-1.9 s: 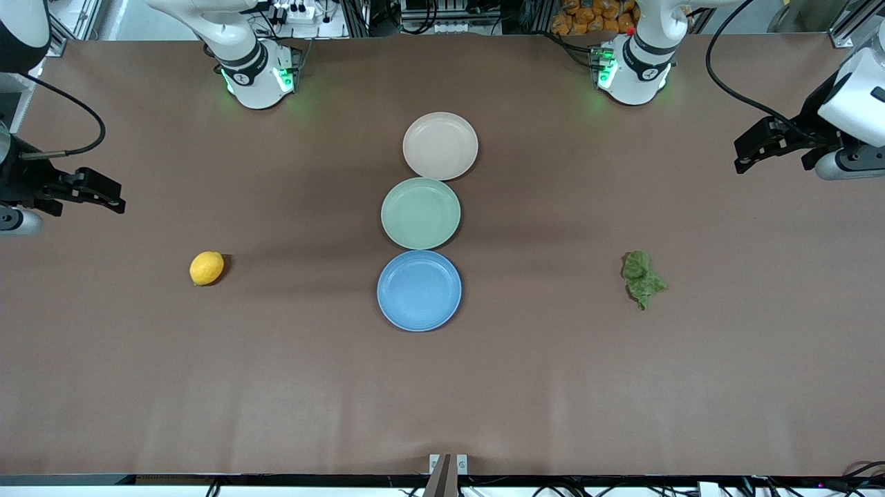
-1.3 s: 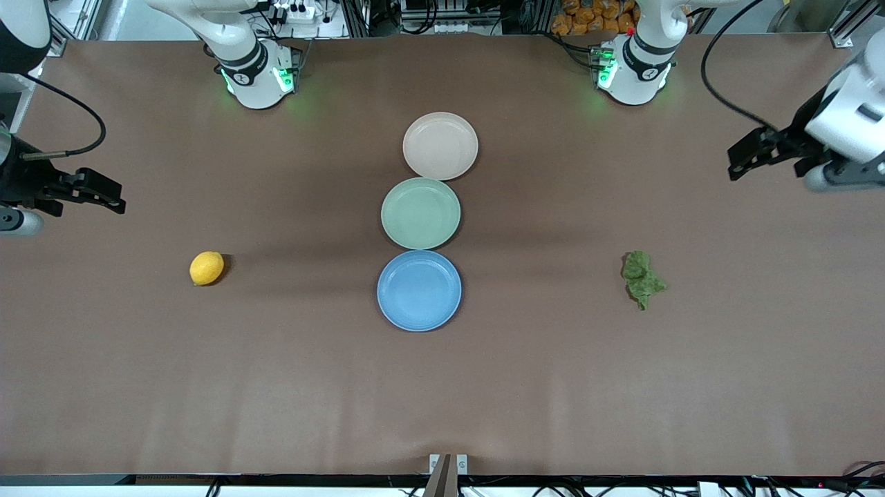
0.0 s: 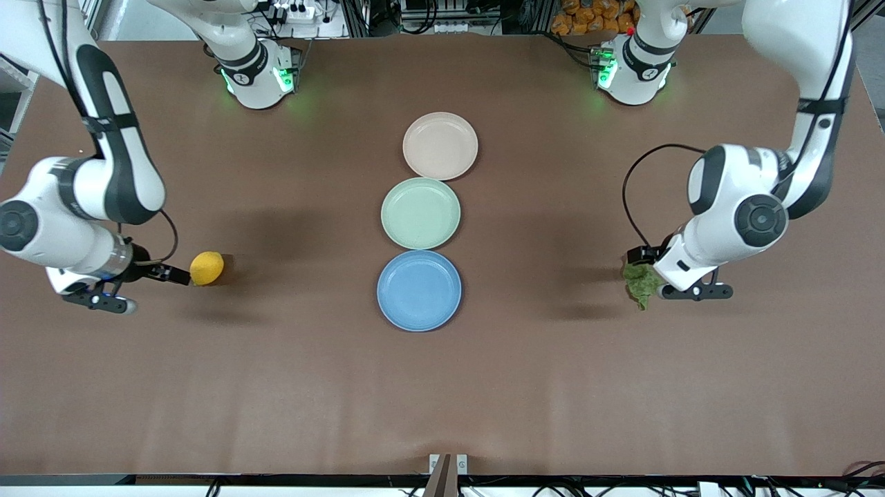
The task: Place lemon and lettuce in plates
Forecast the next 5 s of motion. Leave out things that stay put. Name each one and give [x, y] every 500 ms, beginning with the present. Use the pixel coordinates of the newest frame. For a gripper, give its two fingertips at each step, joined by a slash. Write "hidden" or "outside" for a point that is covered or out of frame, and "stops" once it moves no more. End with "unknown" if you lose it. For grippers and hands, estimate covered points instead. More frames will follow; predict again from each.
yellow lemon: [207, 268] [207, 268] [207, 268] [208, 267] [205, 270] [242, 282] [316, 292] [365, 300] [396, 301] [408, 296] [408, 299]
green lettuce leaf: [642, 279] [642, 279] [642, 279] [638, 276] [614, 257] [564, 236] hidden hidden [440, 161] [430, 156] [424, 157]
robot's left gripper: [636, 263]/[676, 262] [632, 278]/[669, 280] [624, 276]/[656, 277] [638, 279]/[641, 279] [607, 261]/[609, 261] [556, 231]/[557, 231] [506, 201]/[507, 201] [461, 165]/[462, 165] [436, 151]/[437, 151] [423, 153]/[437, 148] [429, 185]/[465, 177]
robot's right gripper: [149, 272]/[186, 280] [179, 272]/[210, 283] [185, 268]/[215, 279] [194, 268]/[216, 274] [187, 268]/[209, 275] [227, 282]/[251, 291] [304, 292]/[325, 306] [353, 300]/[373, 315] [383, 299]/[401, 314] [397, 289]/[415, 305] [386, 293]/[413, 314]

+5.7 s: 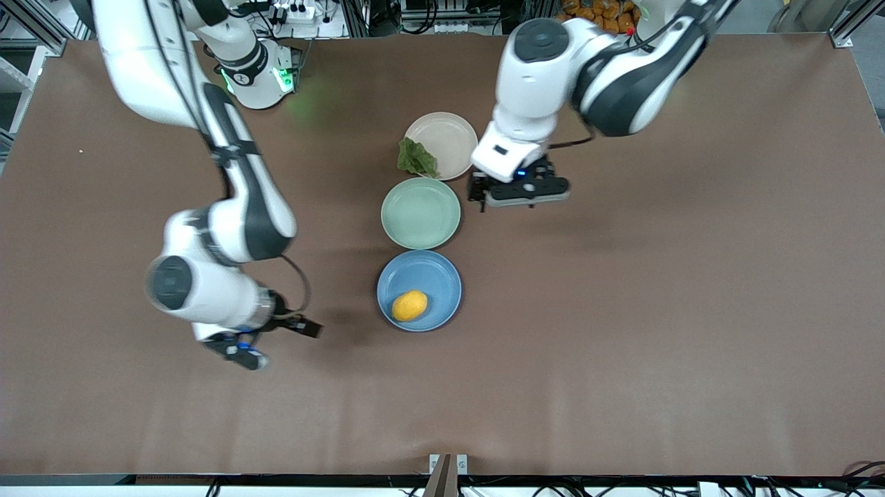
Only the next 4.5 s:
robot's left gripper: [482, 209]/[527, 204] [557, 217]/[607, 211] [629, 191]/[686, 185] [711, 160]/[772, 156] [717, 153]/[778, 148] [736, 146]/[798, 141] [754, 145]/[817, 143] [751, 161]/[813, 159] stops
robot's right gripper: [284, 313]/[318, 329] [174, 302]/[215, 307] [54, 276]/[108, 272] [17, 247]/[76, 243] outside/[44, 213] outside/[44, 213] outside/[44, 213] outside/[46, 211] [8, 198]/[71, 192] [25, 190]/[87, 184]

